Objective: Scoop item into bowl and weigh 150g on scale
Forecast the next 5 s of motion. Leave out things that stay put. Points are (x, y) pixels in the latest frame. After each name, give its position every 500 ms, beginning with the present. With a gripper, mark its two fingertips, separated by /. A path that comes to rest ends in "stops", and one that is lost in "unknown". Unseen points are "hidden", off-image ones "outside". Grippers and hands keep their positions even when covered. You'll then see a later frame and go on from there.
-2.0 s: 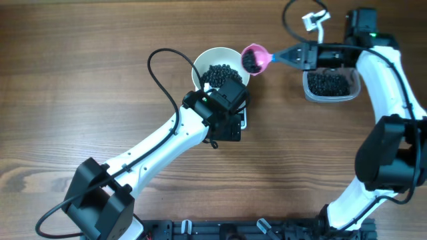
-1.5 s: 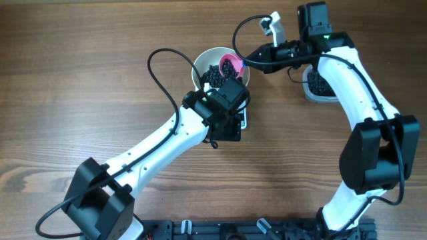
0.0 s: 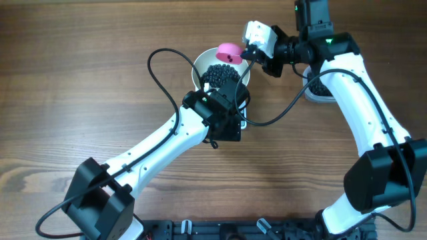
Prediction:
pink scoop with blue handle: (236, 53) (239, 47) (256, 35) (270, 31) (250, 41) (238, 55) (236, 62) (230, 67) (230, 64) (231, 63) (229, 66)
robot's right gripper: (243, 55)/(243, 55) (242, 53)/(242, 53) (276, 34)/(276, 34) (283, 32)/(283, 31) (262, 39)/(262, 39) (234, 60)/(234, 59) (239, 56)/(239, 56) (234, 67)/(234, 67) (242, 60)/(242, 60) (246, 55)/(246, 55) (231, 67)/(231, 67)

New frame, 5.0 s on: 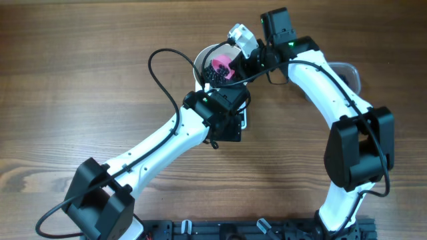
pink scoop with blue handle: (229, 66) (230, 65) (231, 64) (232, 66) (239, 62) (233, 59) (236, 62) (237, 67) (229, 65) (226, 62) (230, 55)
white bowl of black beans: (222, 67) (219, 72) (216, 76) (217, 75) (222, 71) stops
robot's right gripper: (231, 67)/(231, 66) (223, 81)/(224, 81) (241, 60)/(241, 60) (242, 67)/(242, 67) (246, 56)/(246, 56) (240, 56)/(240, 56) (245, 62)/(246, 62) (248, 59)/(248, 59) (230, 78)/(231, 78) (234, 62)/(234, 62) (243, 55)/(243, 54)

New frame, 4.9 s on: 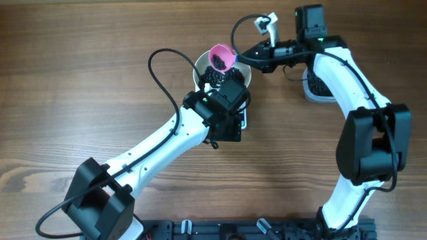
pink scoop with blue handle: (229, 58) (237, 43) (296, 31) (363, 66) (343, 69) hidden (267, 38) (230, 63) (234, 57) (236, 56) (232, 61)
robot's right gripper: (239, 58)/(239, 58) (250, 44)/(250, 44) (310, 37)/(310, 37) (374, 72)/(374, 72) (347, 70)/(348, 70) (352, 61)/(352, 61) (261, 45)/(261, 44) (241, 64)/(241, 64) (242, 63)/(242, 62) (243, 62)/(243, 62) (232, 79)/(232, 79)

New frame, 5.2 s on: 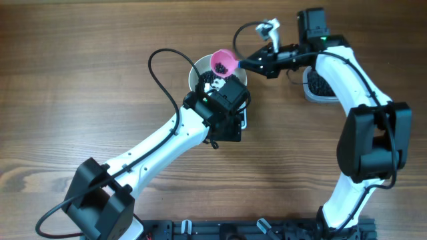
pink scoop with blue handle: (231, 63) (233, 54) (236, 51) (238, 52) (237, 56) (236, 57) (236, 54) (251, 56) (290, 66) (329, 75) (345, 80)
robot's right gripper: (241, 65)/(241, 64) (245, 55)/(245, 54) (249, 52)/(249, 52) (249, 58)/(249, 58) (247, 64)/(248, 63) (246, 61)/(247, 61) (245, 58)/(245, 58) (264, 49)/(264, 48) (347, 60)/(347, 60) (352, 77)/(354, 79) (358, 79)/(358, 79)

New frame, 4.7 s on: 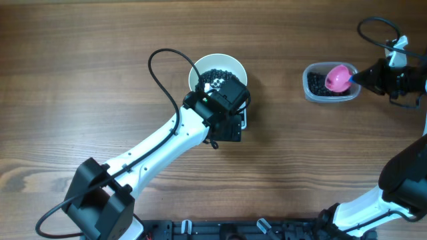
robot's right gripper: (354, 79)/(354, 79) (353, 81)/(354, 81) (353, 65)/(353, 65) (339, 73)/(352, 82) (372, 56)/(399, 74) (324, 63)/(347, 76) (329, 52)/(352, 63) (329, 51)/(353, 62) (329, 51)/(353, 62) (329, 51)/(353, 62) (331, 38)/(355, 47)

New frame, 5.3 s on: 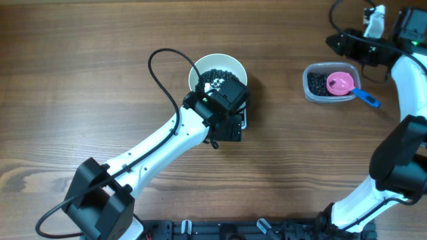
pink scoop with blue handle: (347, 87) (347, 87) (347, 87) (347, 87) (347, 87) (346, 86) (346, 86) (348, 86) (347, 82) (343, 49) (254, 55)
robot's right gripper: (327, 41)/(336, 45) (235, 64)/(257, 56) (279, 46)/(295, 51) (312, 69)/(315, 70) (404, 105)/(418, 128) (369, 89)/(373, 105) (361, 86)/(365, 98) (364, 91)/(364, 92) (356, 83)/(357, 83) (340, 58)/(341, 57) (266, 56)/(267, 56)

